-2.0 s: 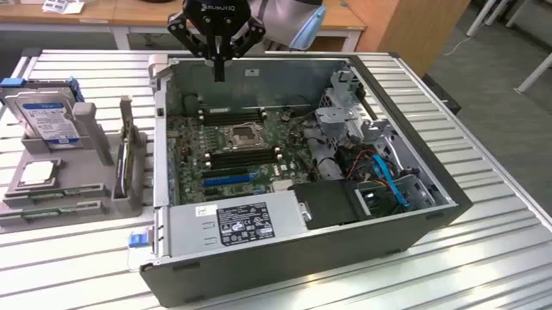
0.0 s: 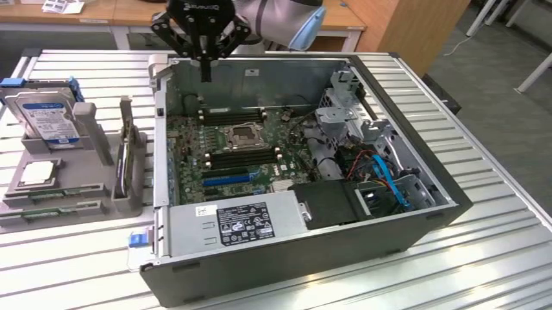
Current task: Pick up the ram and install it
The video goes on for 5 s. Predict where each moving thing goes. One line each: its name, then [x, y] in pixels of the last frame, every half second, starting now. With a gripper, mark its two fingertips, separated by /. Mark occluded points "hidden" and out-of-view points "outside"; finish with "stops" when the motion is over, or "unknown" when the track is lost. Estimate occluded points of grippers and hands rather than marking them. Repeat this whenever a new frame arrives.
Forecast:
gripper: [208, 78]/[207, 78] [193, 78]/[192, 78] [177, 79]/[176, 79] [161, 79]/[160, 79] [144, 79]/[144, 79] [127, 80]/[127, 80] [110, 80]/[109, 80] [92, 81]/[92, 81] [74, 81]/[73, 81] [55, 82]/[54, 82] [35, 82]/[34, 82]

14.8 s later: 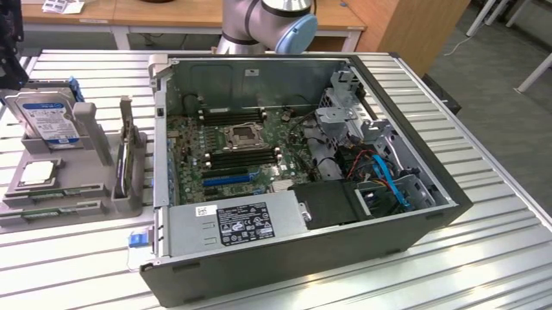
gripper: [22, 80]/[16, 86] [21, 80]/[16, 87] [19, 81]/[16, 87] [19, 81]/[16, 87] [16, 86]/[13, 93] [11, 95]/[7, 103] [9, 99]/[6, 106] [13, 104]/[9, 112] [16, 110]/[13, 117] [19, 115]/[16, 123] [22, 120]/[19, 128]

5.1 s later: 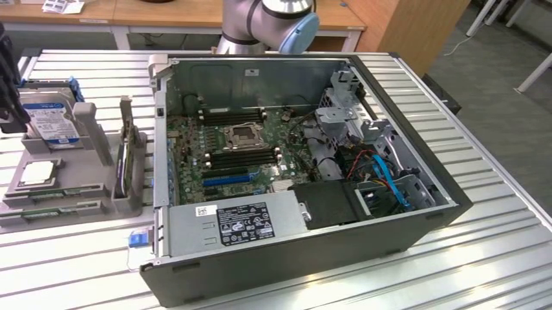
gripper: [23, 121]/[20, 129] [26, 126]/[23, 134] [29, 131]/[27, 138] [32, 135]/[30, 143] [35, 140]/[33, 147] [38, 144]/[36, 151] [41, 148]/[39, 155] [44, 152]/[42, 159] [46, 156]/[44, 163] [49, 160]/[47, 167] [48, 170]/[47, 177]

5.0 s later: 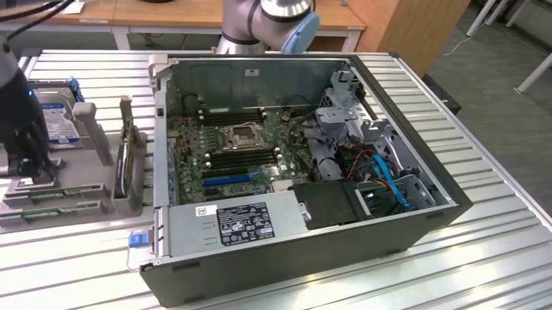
gripper: [48, 170]/[47, 177] [48, 183]/[46, 191] [50, 187]/[48, 195] [52, 191]/[50, 199] [54, 195]/[53, 203] [56, 199]/[55, 207] [58, 201]/[57, 209] [60, 201]/[59, 208] [62, 204]/[61, 211] stops

